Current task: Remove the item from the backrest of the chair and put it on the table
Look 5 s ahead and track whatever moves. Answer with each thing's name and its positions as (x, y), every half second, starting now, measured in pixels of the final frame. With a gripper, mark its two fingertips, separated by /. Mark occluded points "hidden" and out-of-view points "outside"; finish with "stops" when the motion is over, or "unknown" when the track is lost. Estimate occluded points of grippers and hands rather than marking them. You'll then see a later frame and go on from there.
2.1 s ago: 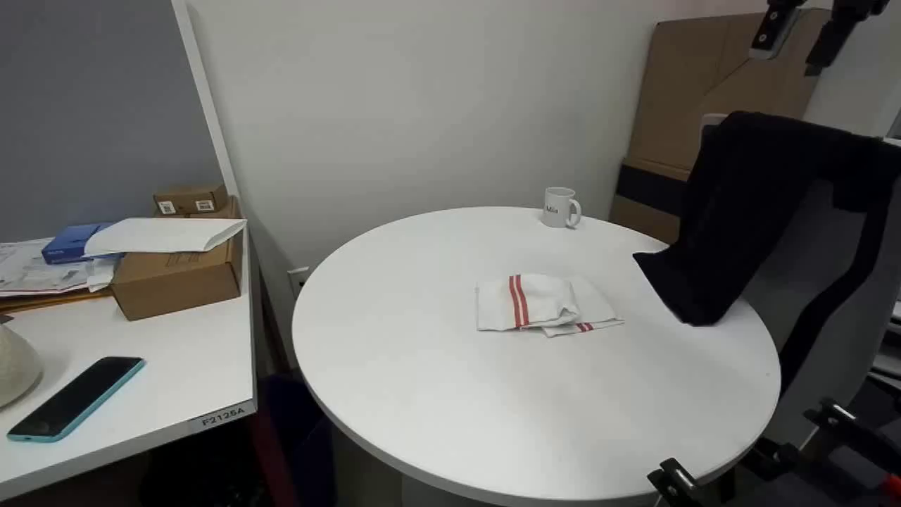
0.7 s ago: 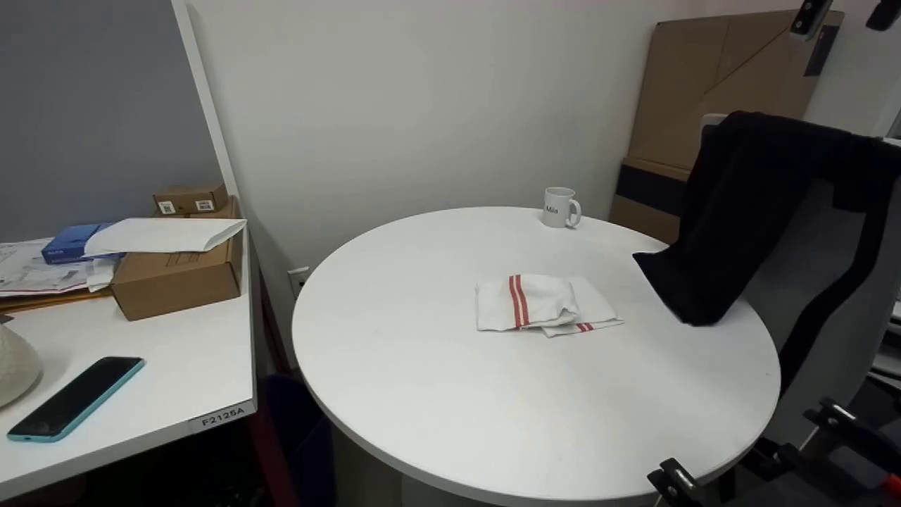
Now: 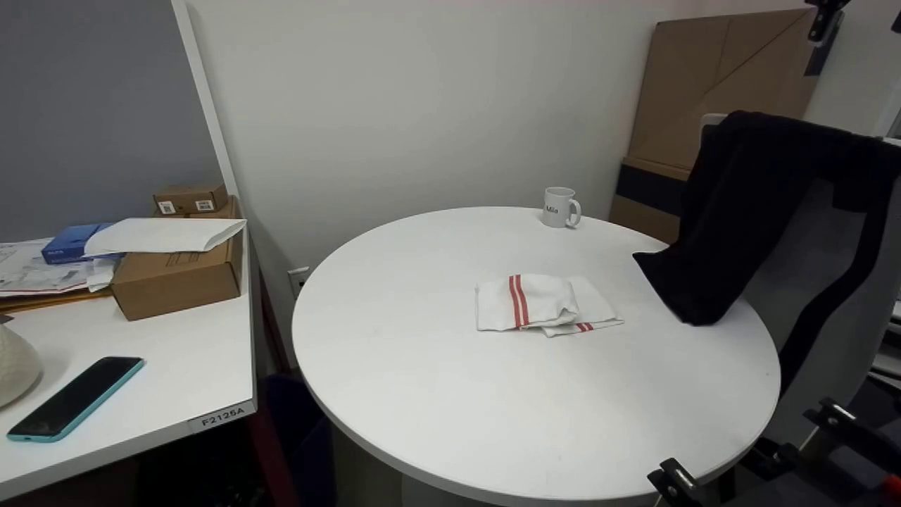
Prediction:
black garment: (753, 207) (753, 207) (753, 207) (753, 207) (753, 207) (753, 207) (753, 207) (751, 204) (746, 189) (733, 153) (695, 95)
gripper: (899, 33)/(823, 47) (856, 68)/(789, 81) (836, 106)/(772, 114) (809, 142)/(758, 145) (814, 130)/(754, 133) (816, 121)/(755, 123) (802, 126)/(760, 127) (785, 123)/(767, 124) (775, 115)/(769, 115) (759, 61)/(753, 60) outside

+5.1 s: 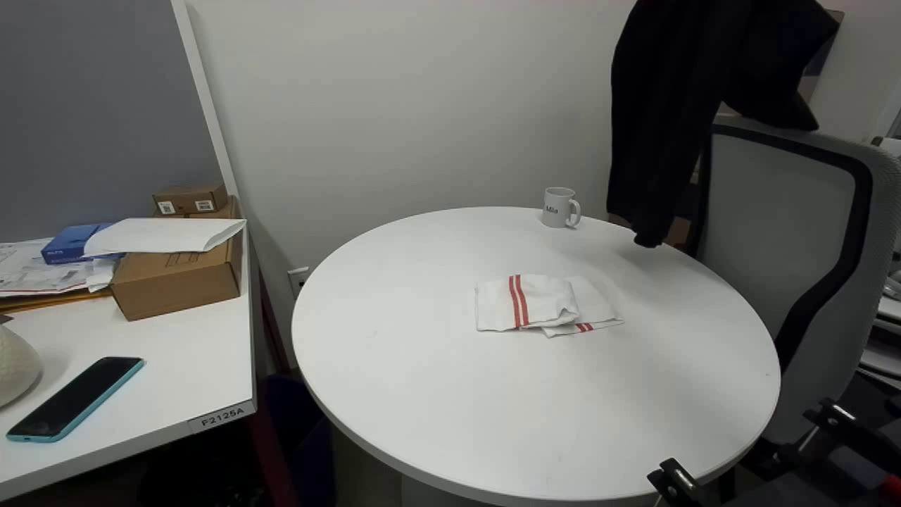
black garment: (690, 87) (648, 58) (639, 63) (671, 101) (677, 145) (644, 170) (599, 184) (557, 206) (515, 230) (497, 253) (497, 254)
gripper: outside outside outside (696, 7)/(691, 6) (705, 68)/(700, 67) (639, 100)/(634, 100) (597, 122)/(593, 121) (555, 110)/(550, 109) (519, 136)/(506, 136) (516, 130)/(481, 130) (539, 117)/(500, 116)

